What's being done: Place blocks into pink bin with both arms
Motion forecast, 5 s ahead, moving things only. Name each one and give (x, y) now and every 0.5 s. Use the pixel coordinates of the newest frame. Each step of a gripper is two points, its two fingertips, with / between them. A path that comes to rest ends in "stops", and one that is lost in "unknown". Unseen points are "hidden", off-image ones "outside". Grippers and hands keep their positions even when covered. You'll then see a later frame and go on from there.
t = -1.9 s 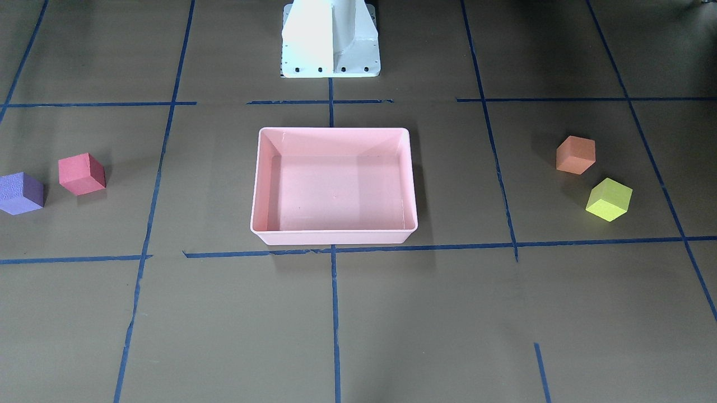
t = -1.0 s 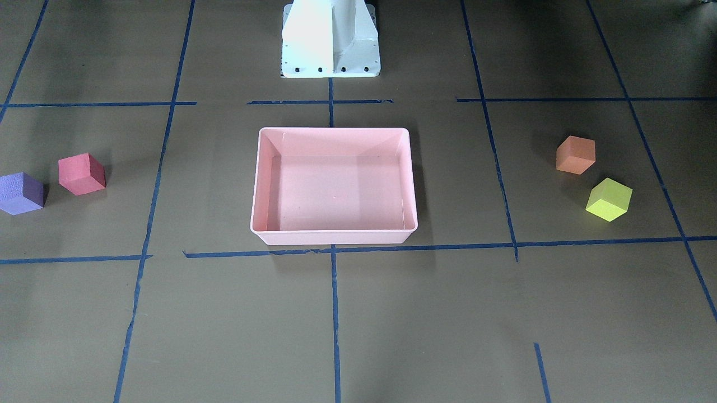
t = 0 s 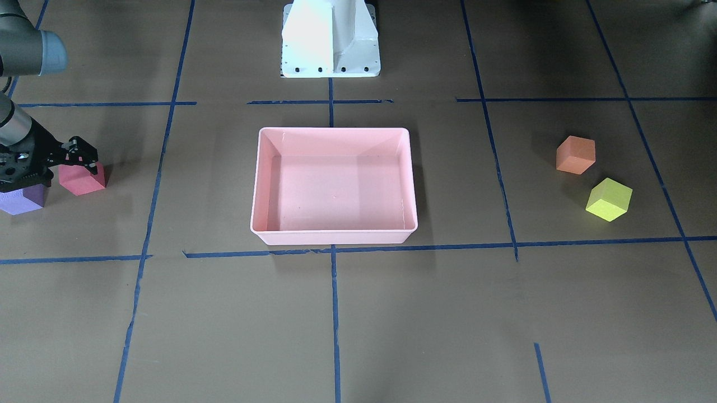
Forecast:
red block: (82, 174) (87, 173) (92, 173) (115, 170) (186, 163) (257, 156) (296, 162) (308, 179) stops
robot's left gripper: outside outside outside outside outside outside outside outside outside/(696, 146) (698, 199)/(657, 179) (655, 205)/(618, 186)
robot's right gripper: (95, 172)/(52, 184) (102, 171)/(61, 181) (102, 172)/(75, 180) (125, 168)/(97, 177) (203, 164)/(173, 171) (288, 150)/(259, 152) (319, 150)/(278, 151) (300, 162)/(256, 164) (229, 184)/(181, 191) (112, 188)/(59, 204) (37, 179)/outside

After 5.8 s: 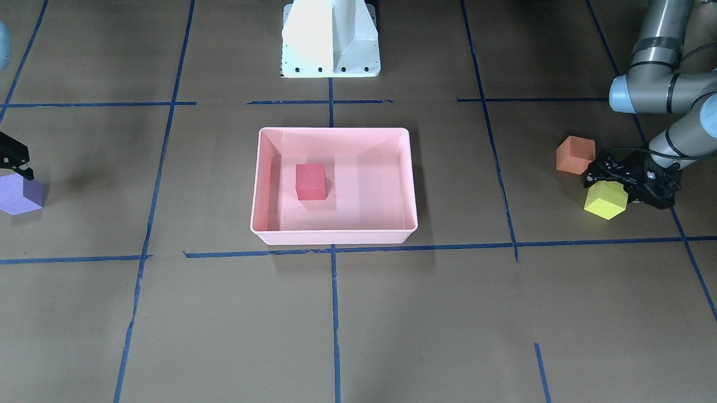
yellow block: (606, 198) (592, 204) (557, 202) (476, 182) (394, 162) (385, 163) stops
purple block: (20, 193) (20, 193) (20, 193) (20, 193) (20, 193) (20, 193) (20, 193) (22, 195) (24, 199) (43, 202) (134, 187)
robot's left gripper: (626, 203)/(591, 187) (610, 204)/(588, 194) (584, 217)/(560, 208) (500, 197)/(474, 191) (406, 159)/(381, 158) (398, 149)/(356, 147) (396, 147)/(353, 145) (395, 146)/(353, 144) (396, 145)/(353, 142) (424, 149)/(381, 142) (504, 166)/(460, 153)
robot's right gripper: (31, 177)/outside (28, 177)/outside (17, 170)/outside (14, 161)/outside (8, 160)/outside (3, 164)/outside (27, 175)/outside (37, 182)/outside (42, 191)/(13, 200) (67, 195)/(37, 204) (149, 184)/(117, 189)

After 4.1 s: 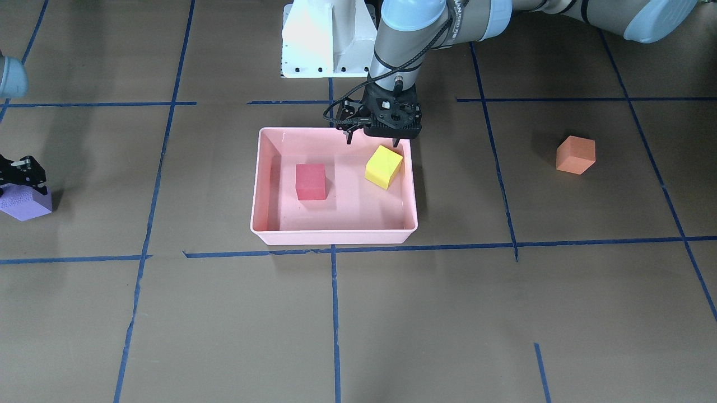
purple block: (25, 199) (48, 203) (154, 183) (240, 174) (311, 172) (337, 179) (357, 188) stops
robot's left gripper: (397, 144)/(354, 142) (435, 151)/(393, 144) (523, 169)/(479, 155) (612, 172)/(567, 155) (629, 170)/(585, 152) (638, 163)/(595, 146) (647, 153)/(606, 141) (629, 155)/(591, 146) (606, 154)/(570, 146) (595, 154)/(561, 146) (581, 155)/(559, 149)
robot's right gripper: (45, 192)/(15, 202) (76, 194)/(45, 203) (170, 180)/(139, 185) (269, 162)/(238, 163) (335, 166)/(306, 165) (373, 170)/(330, 167) (348, 177)/(302, 175) (295, 172)/(248, 174) (280, 172)/(233, 174) (273, 172)/(226, 175) (263, 176)/(215, 181)

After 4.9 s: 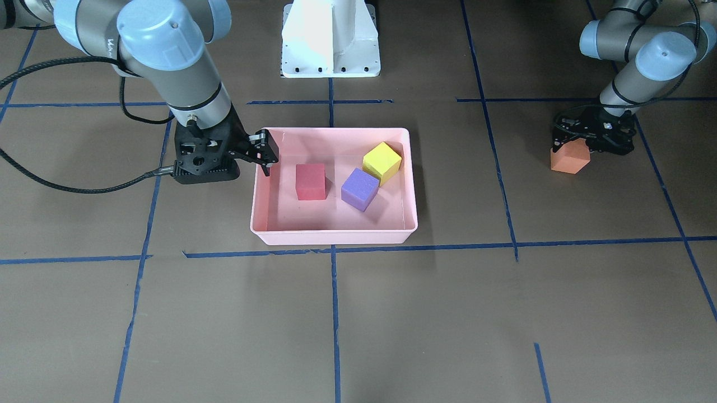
orange block: (570, 154) (545, 155) (494, 156) (428, 157) (385, 168) (357, 186) (329, 204) (316, 213) stops
robot's left gripper: (582, 155)/(560, 149) (563, 156)/(541, 150) (508, 151)/(482, 147) (404, 153)/(377, 153) (336, 167)/(302, 169) (372, 176)/(325, 176) (497, 183)/(451, 174) (674, 179)/(622, 166) outside outside outside
robot's right gripper: (266, 175)/(218, 180) (223, 187)/(172, 195) (142, 196)/(88, 209) (59, 193)/(3, 212) (39, 189)/outside (26, 187)/outside outside outside stops

